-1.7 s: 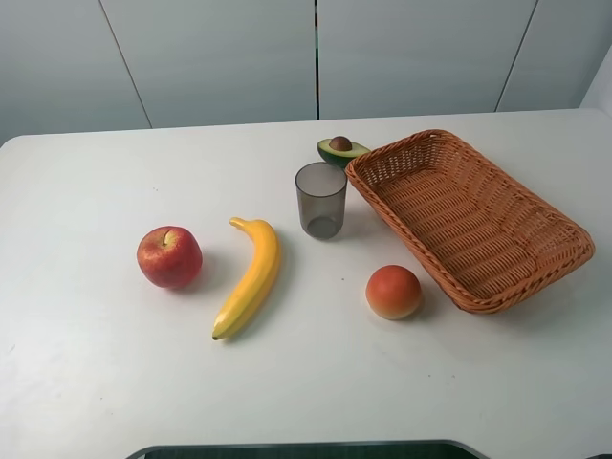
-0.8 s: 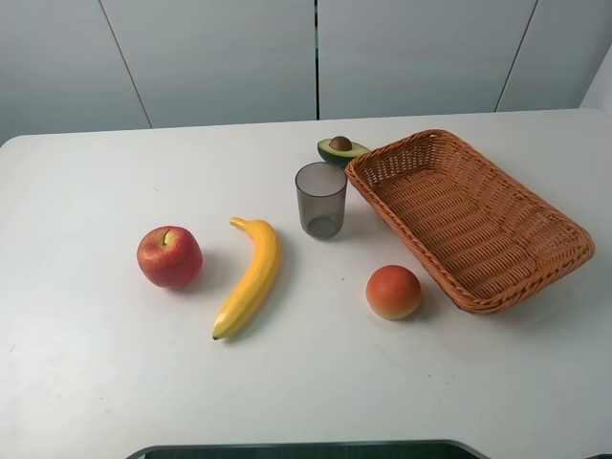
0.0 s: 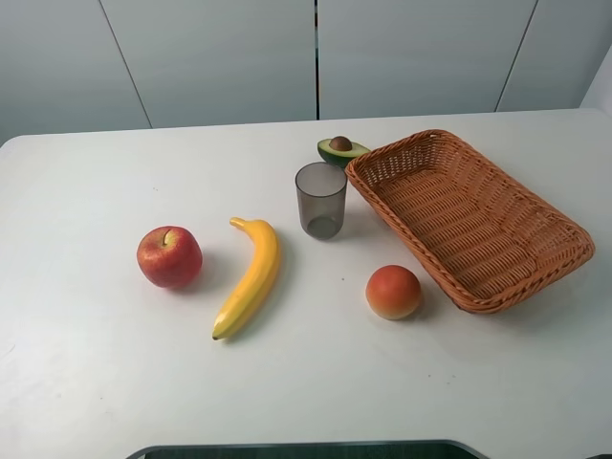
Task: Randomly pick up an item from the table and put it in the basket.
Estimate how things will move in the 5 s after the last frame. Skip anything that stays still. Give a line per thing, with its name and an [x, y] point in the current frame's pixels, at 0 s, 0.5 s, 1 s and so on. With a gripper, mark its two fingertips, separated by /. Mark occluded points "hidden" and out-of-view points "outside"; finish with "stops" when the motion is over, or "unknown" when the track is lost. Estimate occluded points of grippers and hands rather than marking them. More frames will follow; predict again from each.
black robot gripper: outside outside [453, 187]/[554, 184] [357, 190]/[448, 182] [262, 211]/[347, 205] [219, 250]/[302, 244] [219, 264]/[298, 258] [228, 269]/[302, 265] [237, 275]/[305, 273] [256, 276]/[288, 275] [252, 272]/[284, 271]

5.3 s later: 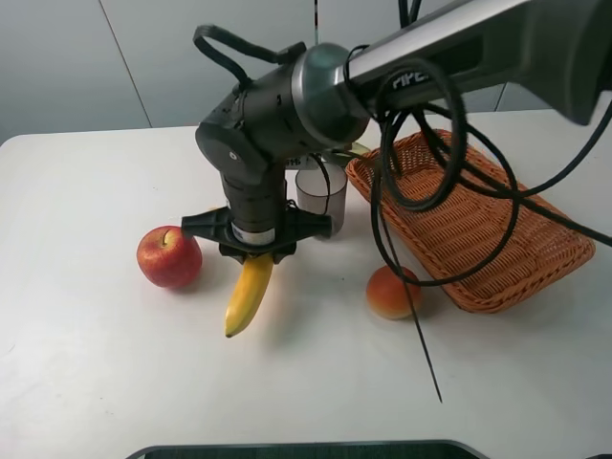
yellow banana: [251, 265] [263, 223] [325, 193] [383, 199] [441, 206] [462, 206] [463, 214] stops
black robot gripper: [243, 264]/[276, 263] [249, 223]/[286, 215] [309, 197]/[346, 181] [368, 204]/[402, 189] [428, 211]/[458, 198] [445, 206]/[483, 191] [444, 185]/[516, 168] [505, 189]/[593, 190] outside outside outside

